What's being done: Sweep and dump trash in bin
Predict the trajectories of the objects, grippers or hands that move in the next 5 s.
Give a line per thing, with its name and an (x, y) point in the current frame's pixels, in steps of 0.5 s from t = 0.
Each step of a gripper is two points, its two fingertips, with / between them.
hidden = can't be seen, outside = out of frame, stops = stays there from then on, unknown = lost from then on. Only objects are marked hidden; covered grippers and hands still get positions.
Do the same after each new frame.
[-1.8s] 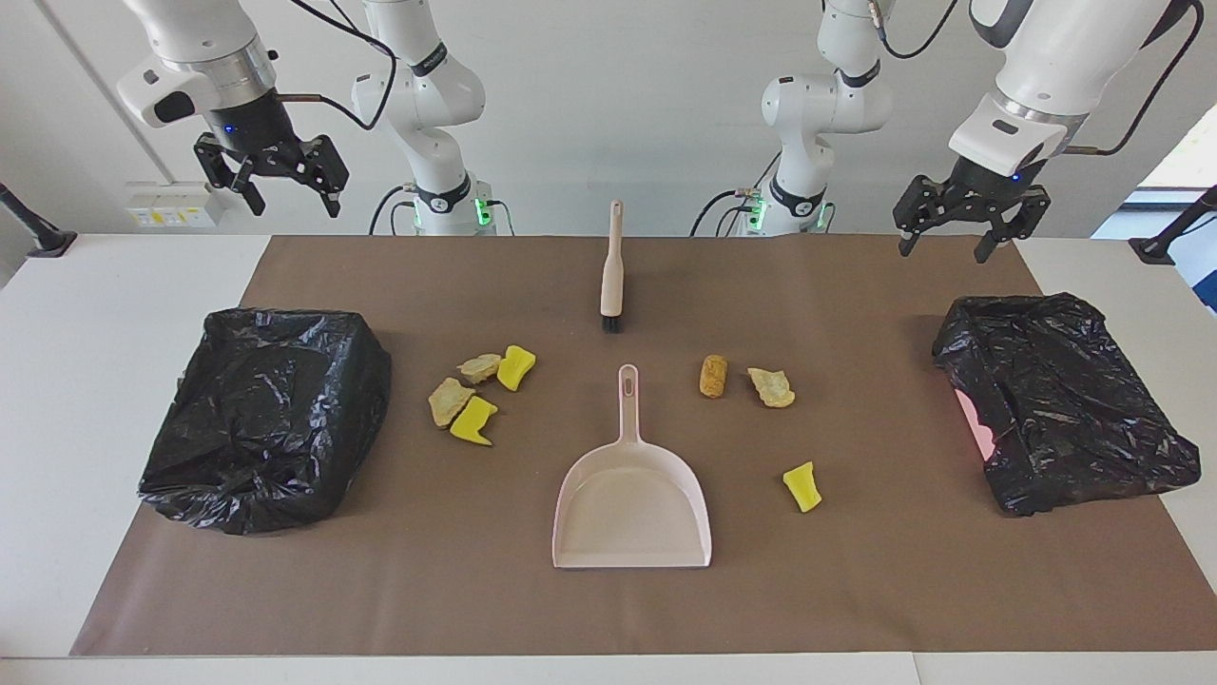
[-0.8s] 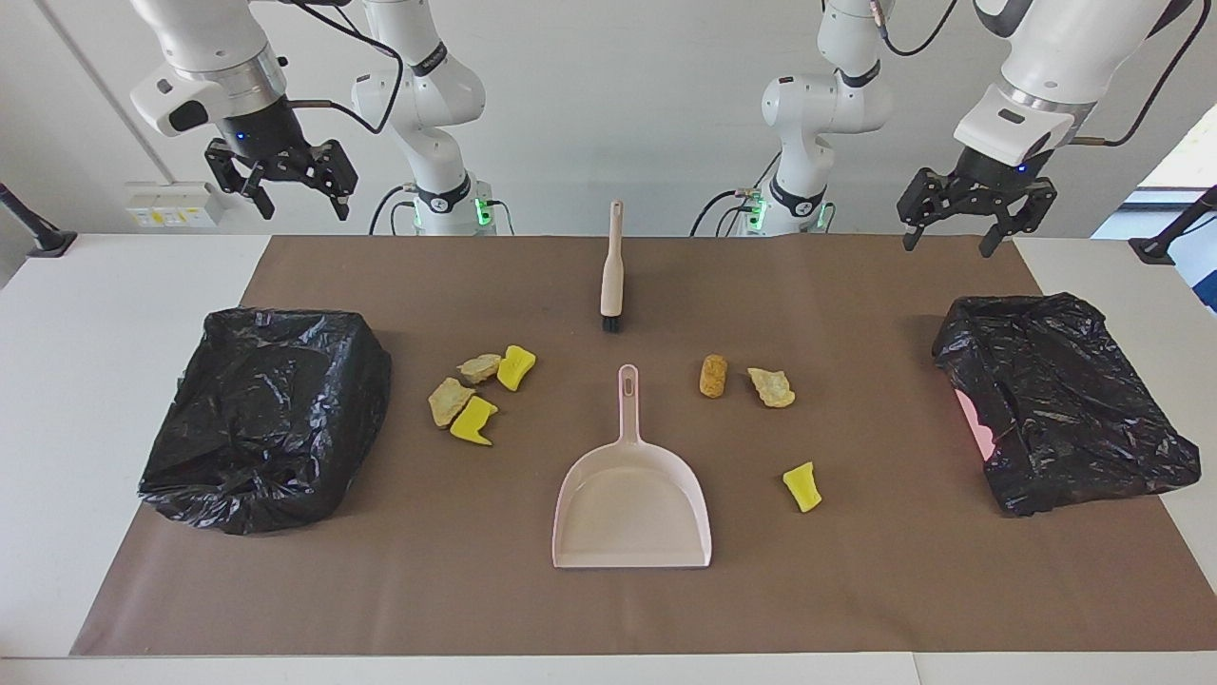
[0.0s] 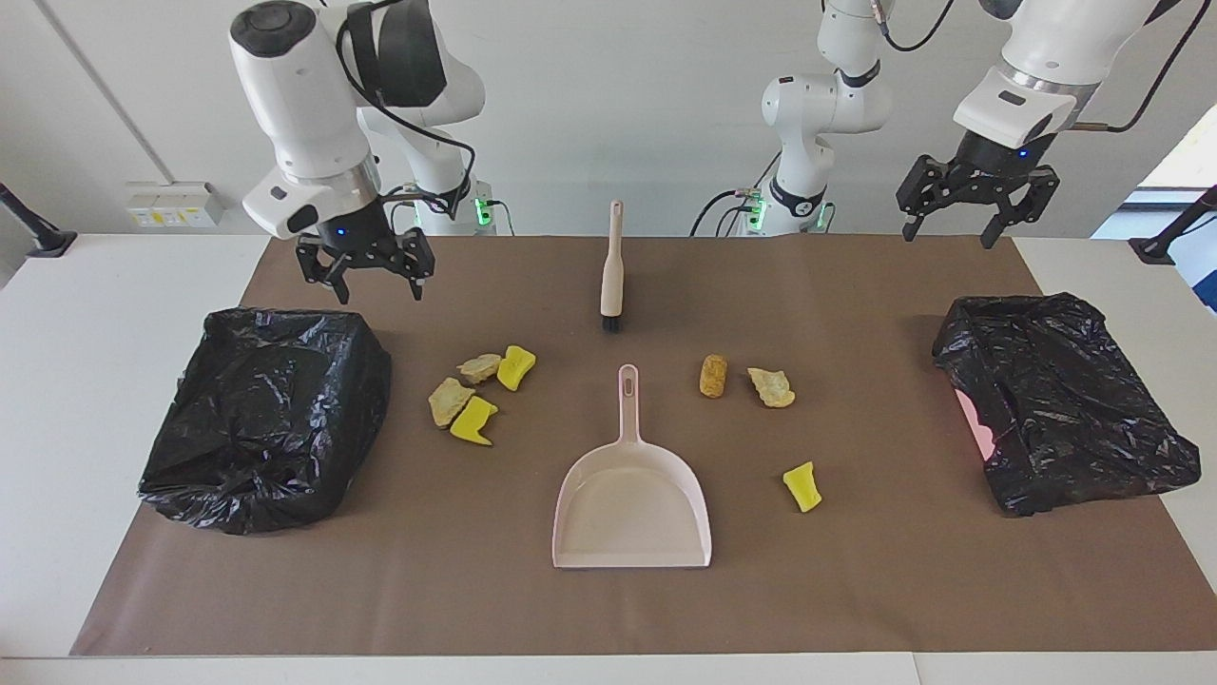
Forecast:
pink dustpan: (631, 491) (631, 491) (631, 491) (631, 491) (631, 491) (631, 492) (624, 487) (595, 451) (581, 415) (586, 388) (624, 383)
beige hand brush: (612, 272) (612, 272) (612, 272) hidden hidden hidden hidden (612, 272) (636, 280) (758, 319) (800, 342)
robot's left gripper: (900, 236)/(973, 242) (780, 206)/(843, 216) (681, 206)/(733, 213) (622, 218)/(668, 224) (599, 226)/(643, 232) (603, 227)/(646, 231) (605, 229)/(641, 232) (611, 234)/(623, 235) (648, 236)/(661, 235) (732, 272)/(745, 269) (776, 291)/(789, 287)
robot's right gripper: (389, 347)/(454, 344) (501, 405)/(558, 406) (564, 427)/(620, 426) (584, 424)/(640, 422) (600, 417)/(648, 414) (608, 411)/(626, 409) (551, 396)/(569, 387) (499, 378)/(511, 362) (478, 367)/(486, 350) (505, 361)/(511, 345) (550, 358)/(555, 343)

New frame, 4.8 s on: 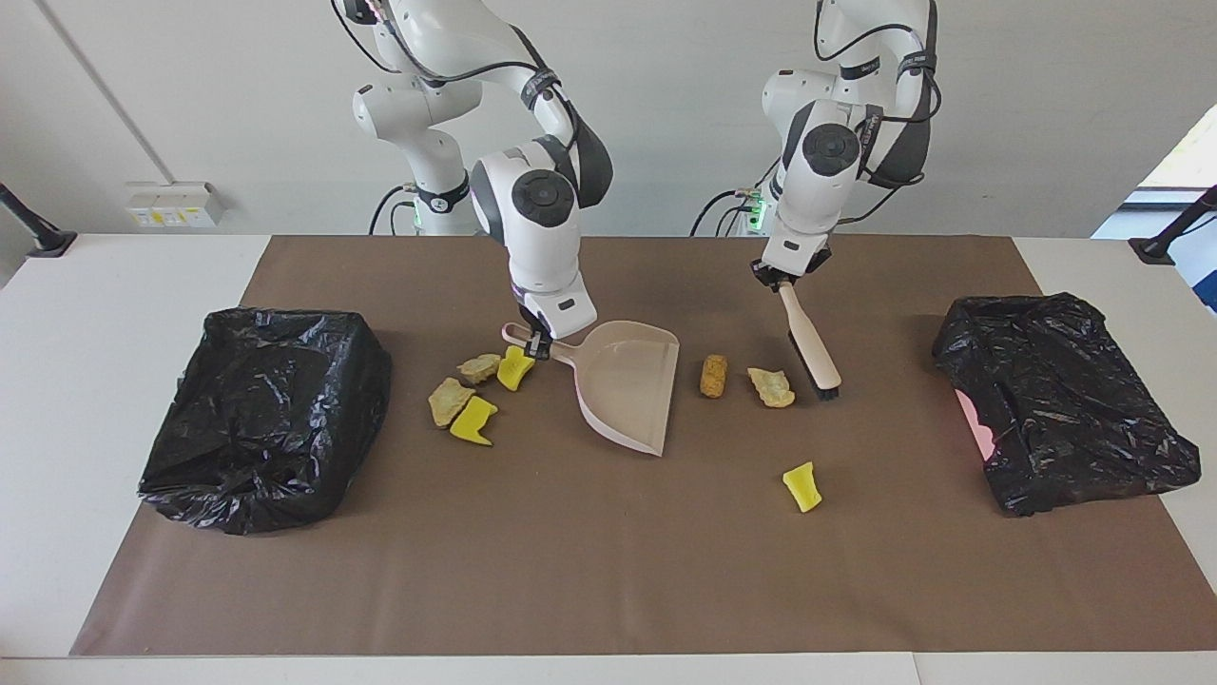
pink dustpan: (618, 382) (637, 384) (639, 384) (639, 384) (639, 384) (639, 384) (639, 384) (639, 384) (639, 385) (631, 389) (533, 400)
beige hand brush: (808, 339) (782, 348) (717, 337) (697, 346) (771, 400) (826, 438) (830, 450) (708, 393) (680, 380) (700, 378) (712, 363)
brown bread roll: (713, 375) (713, 375) (665, 373) (643, 370) (639, 369) (639, 369) (636, 369) (628, 368) (624, 366) (616, 369) (518, 371)
beige food scrap: (770, 386) (763, 384) (696, 371) (672, 373) (676, 377) (677, 379) (673, 376) (661, 371) (654, 369) (649, 372) (554, 384)
yellow sponge piece: (802, 487) (802, 487) (802, 487) (802, 487) (802, 487) (802, 487) (768, 467) (674, 412) (650, 400) (642, 404) (533, 417)
robot's left gripper: (775, 289)/(787, 285) (753, 297)/(766, 294) (686, 281)/(699, 281) (701, 306)/(715, 306) (776, 349)/(792, 350) (880, 403)/(897, 406) (818, 386)/(832, 390) (719, 336)/(732, 341) (697, 326)/(711, 329) (705, 319)/(719, 320) (692, 302)/(706, 301)
robot's right gripper: (541, 357)/(546, 342) (564, 360)/(568, 346) (566, 360)/(571, 346) (566, 360)/(571, 346) (566, 360)/(571, 346) (566, 360)/(571, 346) (567, 361)/(571, 346) (567, 361)/(571, 346) (565, 361)/(570, 347) (538, 367)/(545, 353) (425, 351)/(438, 336)

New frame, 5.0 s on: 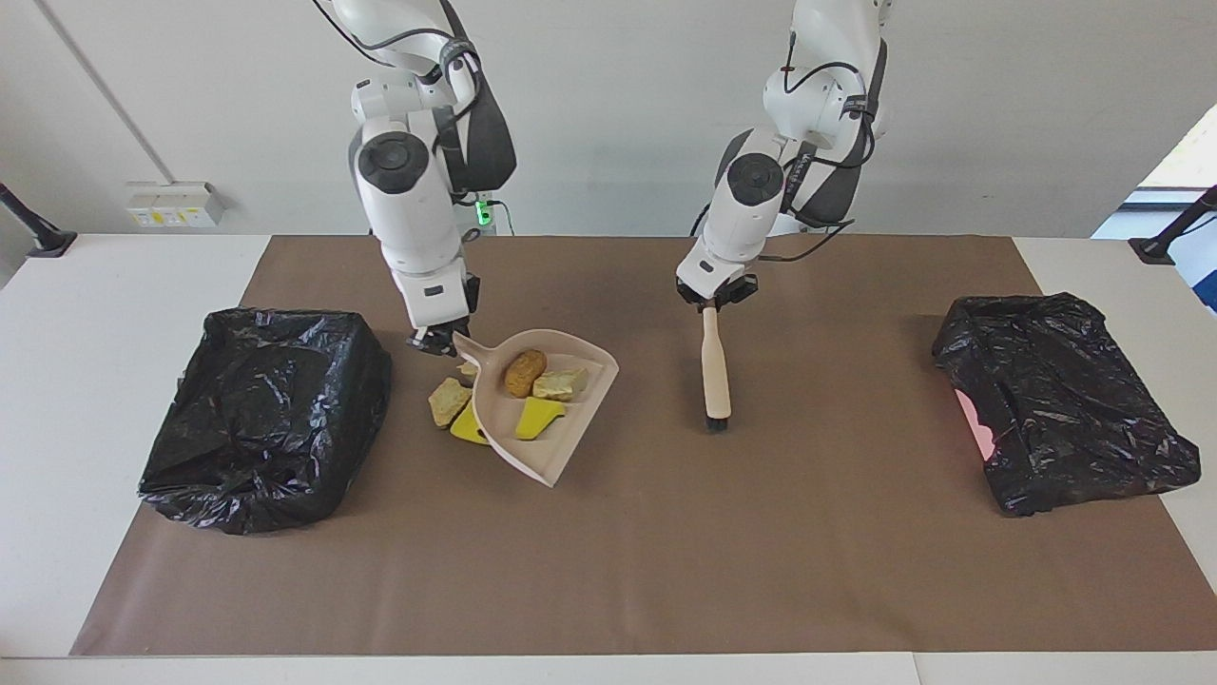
pink dustpan: (538, 400) (347, 398) (254, 364) (226, 353) (207, 351) (201, 336) (230, 328) (352, 358) (433, 385) (495, 408) (664, 474)
beige hand brush: (713, 365) (674, 293) (656, 271) (654, 268) (654, 268) (654, 268) (654, 268) (654, 268) (654, 268) (654, 268) hidden
brown bread roll: (523, 371) (347, 368) (251, 340) (239, 338) (279, 348) stops
beige food scrap: (559, 384) (381, 388) (290, 360) (281, 351) (300, 368) (300, 378) (292, 379) stops
yellow sponge piece: (538, 417) (341, 418) (251, 390) (246, 383) (248, 385) (248, 395) stops
robot's left gripper: (694, 303)/(707, 303) (658, 247)/(670, 246) (639, 232)/(651, 232) (632, 233)/(663, 230) (638, 242)/(686, 243) (727, 224)/(787, 233) (863, 187)/(934, 195) (901, 209)/(974, 216) (913, 197)/(987, 206) stops
robot's right gripper: (430, 351)/(442, 337) (272, 337)/(290, 324) (146, 308)/(163, 294) (112, 318)/(121, 300) (92, 319)/(98, 300) (83, 295)/(86, 274) (136, 273)/(142, 254) (268, 291)/(281, 278) (429, 327)/(446, 319) (561, 361)/(580, 358) (655, 390)/(674, 389)

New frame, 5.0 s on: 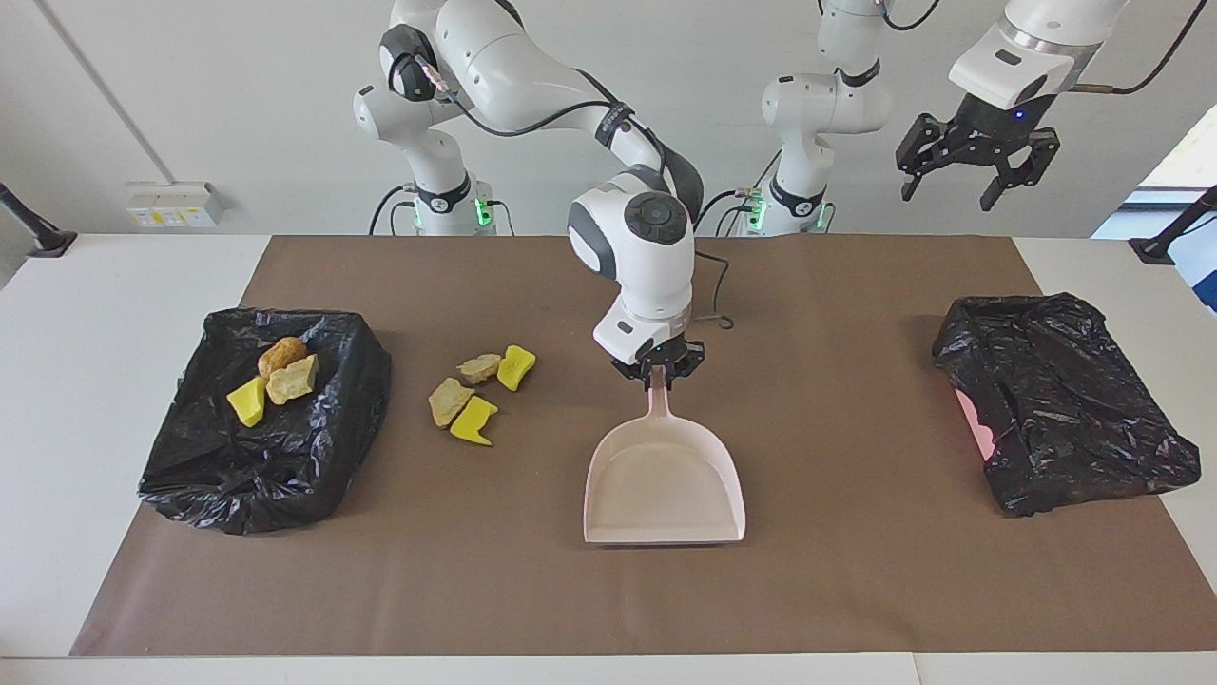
pink dustpan: (664, 474) (686, 472) (687, 472) (687, 472) (687, 472) (687, 472) (687, 472) (687, 472) (684, 473) (675, 458) (660, 412)
beige hand brush: hidden hidden hidden (654, 268) (654, 268) (654, 268) (654, 268) (631, 274) (549, 291) (455, 348) (428, 404)
robot's left gripper: (910, 196)/(984, 204) (908, 195)/(981, 203) (905, 194)/(978, 203) (890, 193)/(964, 203) (825, 220)/(898, 231) (701, 330)/(763, 336) (650, 381)/(703, 386) (655, 384)/(706, 388) (670, 387)/(689, 389) (679, 371)/(698, 374) (717, 336)/(731, 348)
robot's right gripper: (655, 390)/(673, 389) (666, 388)/(695, 387) (651, 338)/(706, 333) (640, 257)/(689, 249) (630, 239)/(673, 232) (626, 226)/(665, 220) (638, 227)/(650, 225) (615, 228)/(627, 227) (530, 228)/(543, 226) (440, 290)/(455, 291) (410, 347)/(425, 348)

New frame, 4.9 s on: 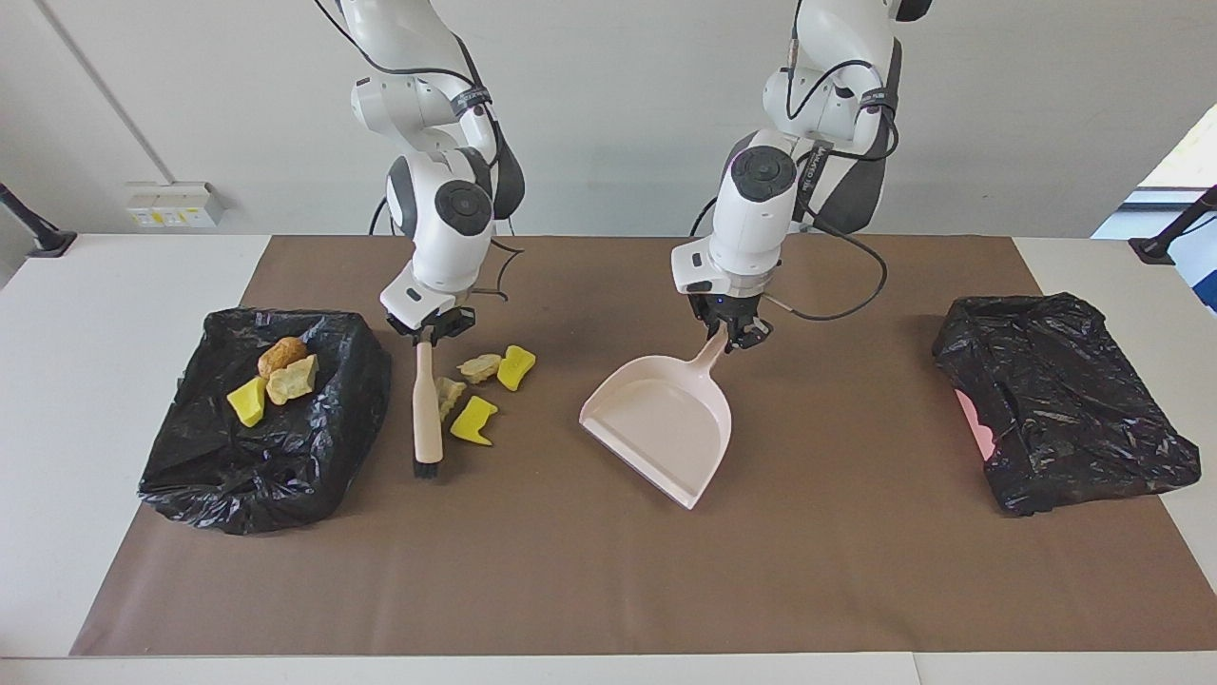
pink dustpan: (664, 419) (645, 379) (632, 362) stops
beige hand brush: (426, 403) (439, 405) (482, 387) (454, 361) (493, 356) (583, 355) (590, 348) (548, 318) (497, 314) (566, 340) (591, 339)
yellow sponge piece: (515, 367) (515, 367) (536, 354) (536, 354) (547, 350) (597, 331) (595, 333) (593, 333) (591, 326) (617, 324) (625, 325)
yellow sponge piece: (472, 421) (474, 421) (531, 400) (532, 400) (543, 400) (606, 407) (616, 405) (613, 398) (597, 408) (595, 411) (612, 409)
beige food scrap: (479, 367) (479, 367) (503, 345) (502, 344) (508, 342) (529, 335) (529, 335) (529, 335) (529, 335) (597, 347) (616, 352)
beige food scrap: (445, 398) (447, 396) (499, 383) (497, 382) (517, 378) (606, 377) (615, 376) (604, 369) (598, 364) (612, 375) (631, 378)
robot's left gripper: (714, 339)/(729, 349) (712, 322)/(722, 335) (701, 315)/(709, 328) stops
robot's right gripper: (416, 342)/(431, 343) (429, 343)/(444, 343) (478, 323)/(492, 323) (436, 296)/(450, 297) (488, 297)/(501, 296) (574, 301)/(587, 298) (557, 265)/(571, 263) (491, 243)/(505, 243) (507, 269)/(520, 269) (580, 283)/(593, 281) (554, 277)/(567, 275)

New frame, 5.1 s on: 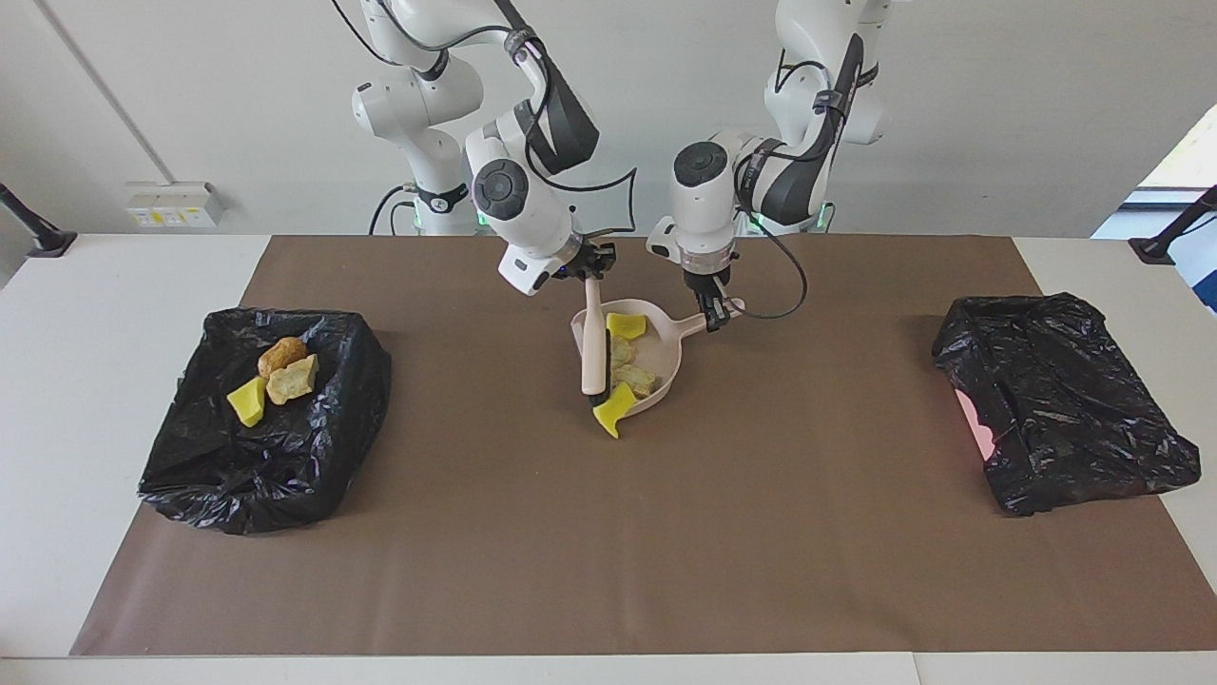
pink dustpan: (633, 354) (635, 356) (637, 358) (637, 358) (643, 362) (663, 365) (768, 349) (969, 330) (1043, 325) (1142, 348) (1179, 341)
beige hand brush: (593, 339) (559, 342) (576, 402) (586, 381) (552, 369) (524, 341) (564, 317) (613, 314) (624, 314) stops
yellow sponge piece: (626, 325) (622, 325) (624, 327) (624, 327) (630, 330) (650, 331) (753, 310) (937, 293) (1007, 289) (1104, 314) (1135, 314)
yellow sponge piece: (614, 409) (599, 411) (608, 402) (623, 382) (629, 396) (643, 403) (738, 387) (948, 366) (1025, 362) (1065, 411) (1074, 401)
beige food scrap: (618, 352) (612, 354) (612, 354) (612, 352) (620, 357) (638, 358) (738, 338) (931, 321) (1003, 316) (1085, 347) (1023, 363)
beige food scrap: (633, 379) (631, 381) (635, 382) (648, 370) (652, 380) (670, 384) (775, 374) (984, 353) (1062, 346) (1142, 372) (1107, 392)
robot's left gripper: (707, 318)/(713, 330) (708, 319)/(715, 331) (708, 319)/(715, 331) (709, 319)/(715, 331) (722, 325)/(729, 338) (795, 323)/(802, 337) (974, 307)/(985, 323) (1142, 277)/(1160, 290) outside outside outside
robot's right gripper: (547, 278)/(561, 276) (511, 315)/(524, 309) (527, 353)/(538, 346) (538, 311)/(551, 304) (508, 299)/(522, 295) (541, 258)/(556, 257) (596, 250)/(610, 250) (616, 261)/(629, 261) (618, 265)/(630, 265) (607, 272)/(647, 271) (552, 312)/(605, 313)

